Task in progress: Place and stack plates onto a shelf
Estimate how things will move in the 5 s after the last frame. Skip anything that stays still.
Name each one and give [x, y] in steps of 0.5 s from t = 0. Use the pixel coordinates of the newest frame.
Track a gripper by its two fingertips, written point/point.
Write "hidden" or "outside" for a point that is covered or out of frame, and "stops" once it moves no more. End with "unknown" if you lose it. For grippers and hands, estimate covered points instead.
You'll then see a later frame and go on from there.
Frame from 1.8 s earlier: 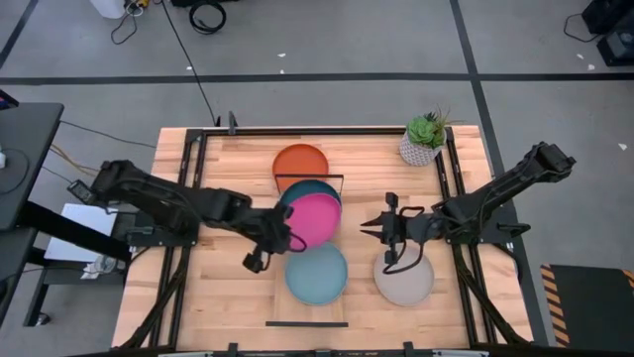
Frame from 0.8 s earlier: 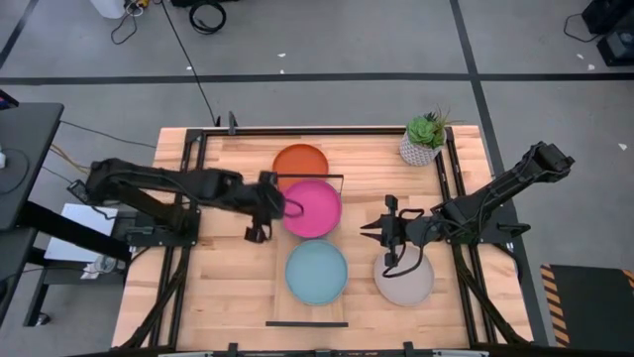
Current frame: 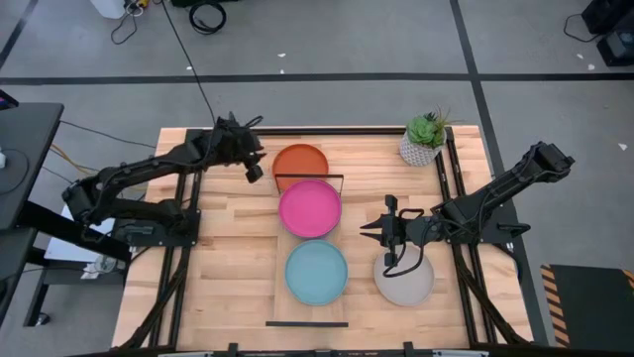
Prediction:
orange plate: [300, 169] [300, 169] [300, 169] [299, 168] [290, 165] [272, 163] [270, 162] [280, 173] [290, 185] [298, 196] [303, 204]
robot's left gripper: [264, 150]/[267, 155] [271, 176]/[270, 182] [278, 180]/[274, 187] [277, 178]/[274, 186] [270, 186]/[269, 189] [264, 191]/[262, 194] [259, 186]/[259, 186] [253, 156]/[253, 157] [279, 186]/[279, 187] [276, 222]/[275, 223] [286, 227]/[285, 228]

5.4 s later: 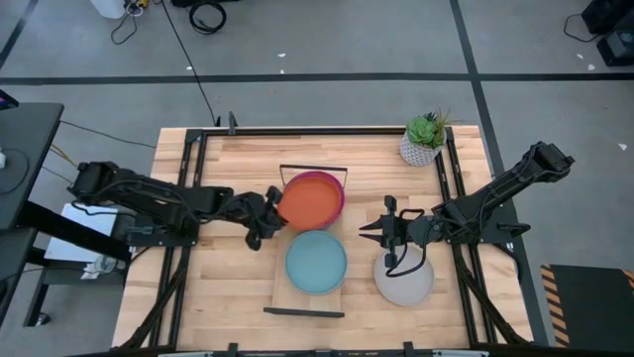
robot's left gripper: [288, 221]/[287, 224] [299, 220]/[295, 229] [299, 204]/[299, 214] [296, 201]/[296, 211] [295, 202]/[295, 212] [292, 203]/[292, 213] stops
robot's right gripper: [359, 234]/[360, 229] [360, 235]/[360, 230] [343, 226]/[344, 222] [335, 208]/[337, 205] [335, 209]/[336, 208] [338, 204]/[339, 204] [340, 206]/[340, 206] [350, 203]/[350, 203] [344, 206]/[344, 205] [356, 246]/[356, 245] [383, 258]/[382, 250]

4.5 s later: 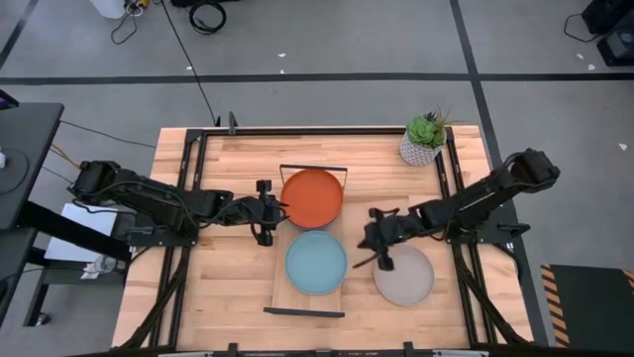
gray plate: [404, 276] [404, 276] [404, 276] [404, 276] [404, 274] [401, 266] [377, 260] [337, 263] [319, 261] stops
robot's left gripper: [289, 206]/[289, 216] [289, 206]/[289, 216] [289, 208]/[289, 218] [285, 209]/[285, 219] [285, 209]/[285, 219] [285, 209]/[286, 218] [294, 225]/[293, 236] [294, 232]/[293, 244] [288, 239]/[287, 251] stops
robot's right gripper: [356, 246]/[356, 245] [383, 258]/[382, 250] [387, 278]/[387, 269] [396, 302]/[396, 293] [401, 305]/[402, 298] [404, 298]/[404, 297] [388, 286]/[388, 286] [354, 291]/[354, 291] [340, 286]/[340, 285] [341, 283]/[336, 277] [335, 282]/[332, 276]

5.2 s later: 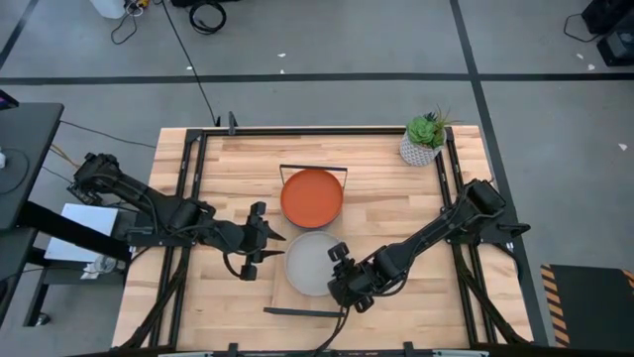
robot's left gripper: [285, 240]/[284, 252] [283, 242]/[281, 254] [263, 224]/[262, 232] [253, 217]/[253, 224] [247, 209]/[247, 216] [244, 207]/[244, 208] [243, 200]/[243, 200] stops
robot's right gripper: [337, 283]/[334, 277] [346, 272]/[344, 266] [360, 243]/[360, 240] [380, 223]/[380, 220] [393, 208]/[393, 206] [400, 201]/[400, 199] [399, 194]/[399, 194] [397, 191]/[397, 191] stops

